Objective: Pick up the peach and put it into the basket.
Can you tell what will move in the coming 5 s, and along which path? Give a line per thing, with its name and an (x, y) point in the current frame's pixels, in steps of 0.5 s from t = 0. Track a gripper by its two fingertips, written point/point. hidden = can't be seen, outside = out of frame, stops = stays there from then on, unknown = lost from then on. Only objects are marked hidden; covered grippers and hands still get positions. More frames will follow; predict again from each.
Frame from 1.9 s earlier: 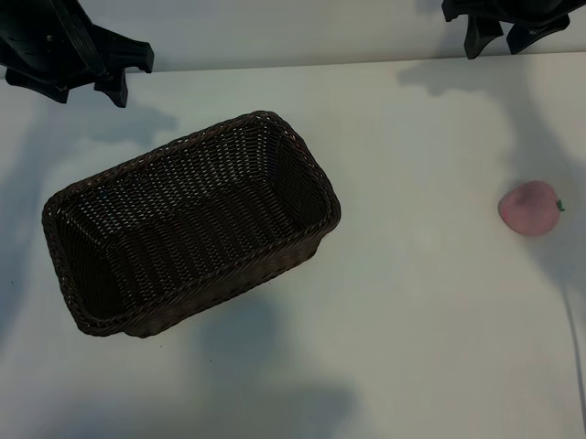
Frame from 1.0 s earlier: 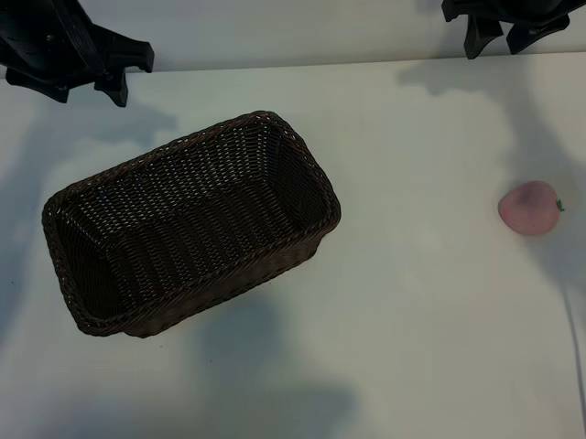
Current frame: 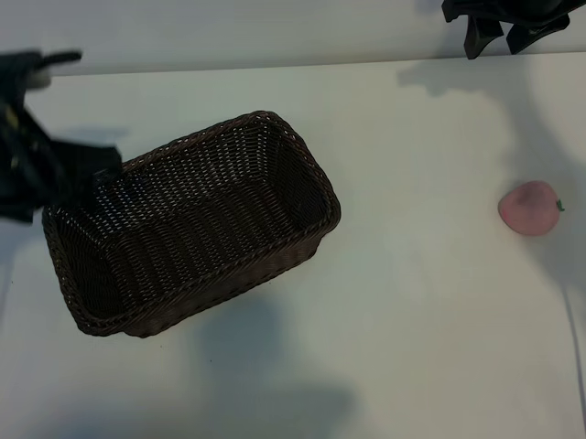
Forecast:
dark brown wicker basket: (191, 224) (191, 224) (191, 224) (204, 227) (216, 229) (229, 224) (234, 183) (258, 159) (294, 159) (303, 171) (303, 171)
robot's left gripper: (31, 210)/(87, 202) (38, 262)/(90, 242) (36, 290)/(83, 267) (89, 292)/(124, 275) (97, 284)/(125, 270) (116, 244)/(138, 233) (116, 168)/(139, 158) (156, 149)/(177, 138) (198, 165)/(216, 154) (207, 177)/(224, 165) (207, 178)/(227, 165)

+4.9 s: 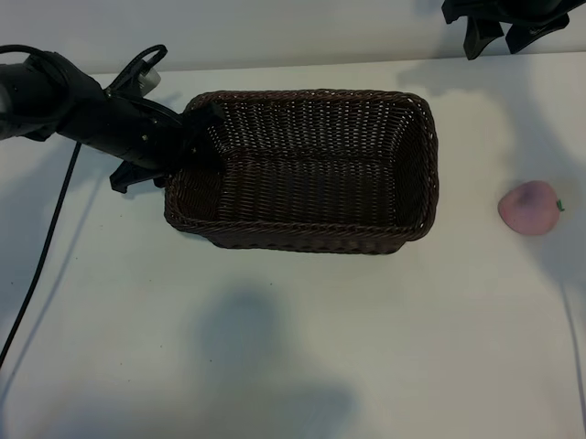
pink peach: (530, 209) (530, 209) (530, 209) (530, 209) (530, 209) (530, 209) (530, 209) (532, 209) (541, 192) (514, 130) (428, 142)
robot's left gripper: (207, 178)/(225, 166) (182, 156)/(218, 135) (69, 105)/(118, 100) (42, 98)/(95, 95) (44, 88)/(96, 86) (50, 90)/(101, 86) (65, 83)/(115, 76) stops
robot's right gripper: (470, 53)/(508, 47) (471, 53)/(508, 47) (470, 53)/(508, 47) (491, 46)/(532, 40) (534, 84)/(578, 75) (524, 146)/(565, 140) (516, 165)/(556, 159) (516, 200)/(542, 196) (544, 180)/(548, 179) (531, 99)/(534, 98) (397, 113)/(400, 112)

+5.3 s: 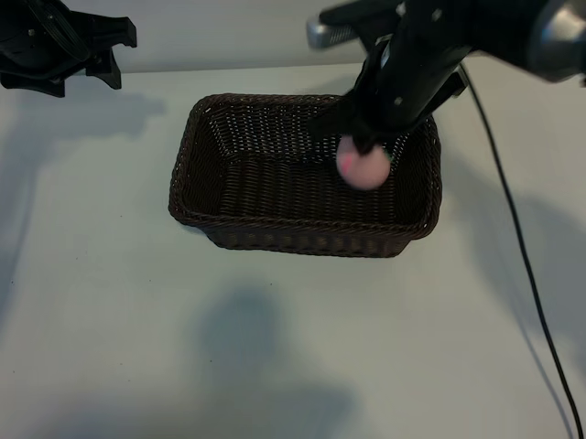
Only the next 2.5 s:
pink peach: (363, 162) (359, 184) (352, 198) stops
robot's right gripper: (359, 142)/(362, 141) (346, 173)/(364, 166) (350, 115)/(388, 100) (441, 81)/(481, 71) (447, 82)/(487, 71) (447, 82)/(487, 71)

